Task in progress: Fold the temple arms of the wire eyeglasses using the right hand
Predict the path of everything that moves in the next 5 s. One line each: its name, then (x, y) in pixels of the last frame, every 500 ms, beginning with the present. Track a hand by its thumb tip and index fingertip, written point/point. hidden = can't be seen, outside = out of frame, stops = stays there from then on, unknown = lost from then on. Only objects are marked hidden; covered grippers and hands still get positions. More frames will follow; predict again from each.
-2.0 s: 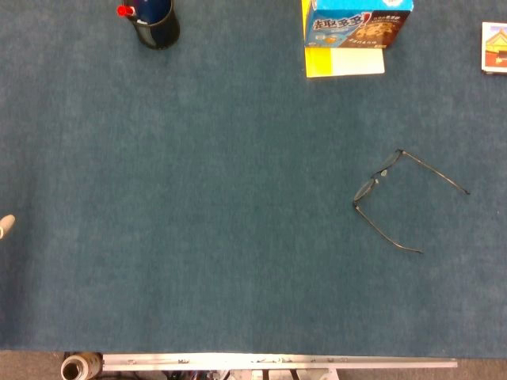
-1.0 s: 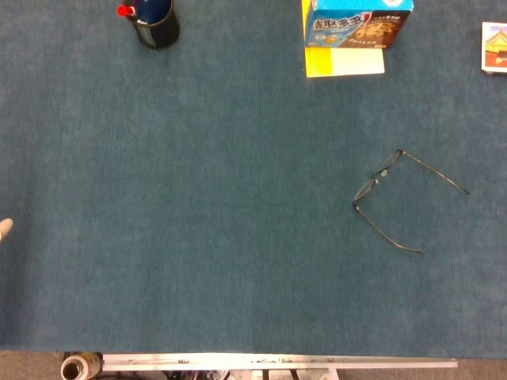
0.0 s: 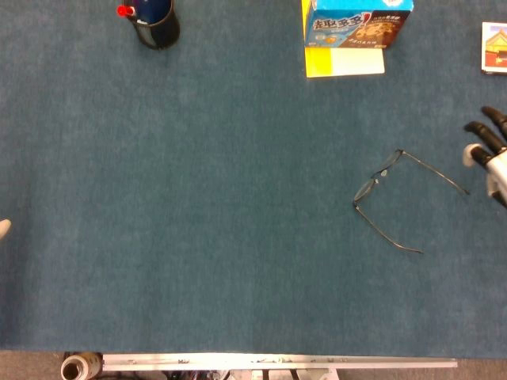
wire eyeglasses: (399, 196) (399, 196) (399, 196) (399, 196) (399, 196) (398, 193) (390, 177) (370, 152) (368, 150) (374, 159) (371, 157)
right robot hand: (489, 176)/(467, 163) (447, 188)/(430, 182) (424, 196)/(413, 195) (402, 197)/(393, 197) (386, 192)/(379, 194) (377, 187)/(368, 190) (367, 180)/(357, 182) (361, 169)/(352, 170) (361, 165)/(352, 165) (353, 174)/(341, 174) (352, 176)/(339, 176)

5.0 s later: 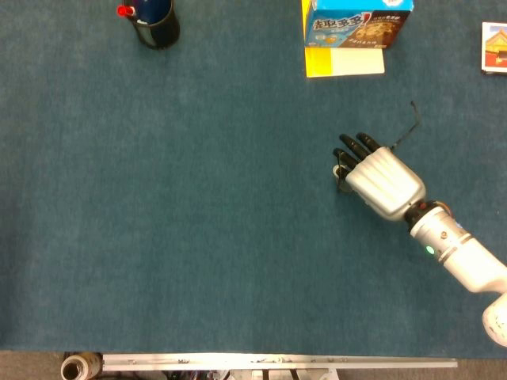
right robot hand: (352, 176)/(339, 176) (370, 168)/(354, 163) (378, 168)/(358, 158) (350, 174)/(326, 152) (323, 166)/(300, 141) (322, 156)/(299, 132) (330, 151)/(308, 127) (342, 151)/(321, 126) (352, 149)/(331, 125) (358, 148)/(338, 123) (362, 146)/(342, 122)

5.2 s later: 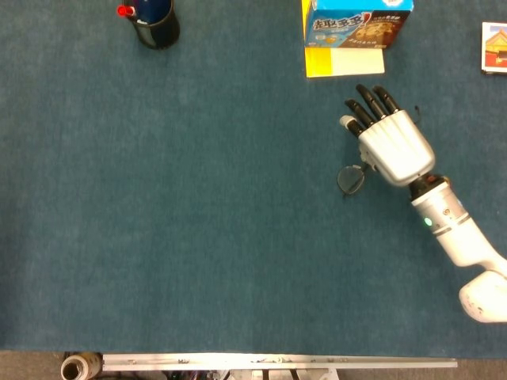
right robot hand: (362, 146)/(342, 121) (362, 147)/(343, 123) (365, 148)/(346, 123) (364, 147)/(346, 121) (363, 149)/(345, 124) (364, 147)/(346, 121) (375, 116)/(356, 86) (412, 83)/(395, 51) (421, 77)/(407, 44) (418, 81)/(404, 49) (412, 92)/(398, 56)

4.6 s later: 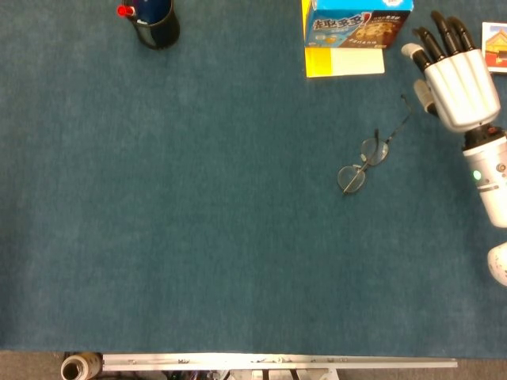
wire eyeglasses: (370, 155) (370, 155) (368, 158) (366, 161) (364, 163) stops
right robot hand: (417, 82)/(403, 51) (410, 95)/(397, 58) (405, 111)/(391, 66) (394, 122)/(378, 78) (385, 135)/(367, 93) (381, 147)/(360, 107) (377, 157)/(355, 118) (375, 156)/(353, 117) (370, 153)/(350, 115) (363, 158)/(345, 123) (369, 159)/(349, 121)

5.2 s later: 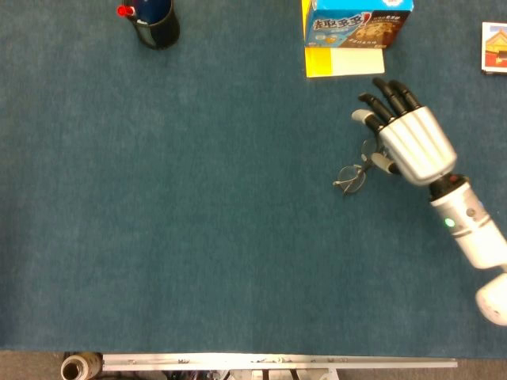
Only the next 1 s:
right robot hand: (373, 156)/(353, 116) (450, 145)/(437, 94) outside

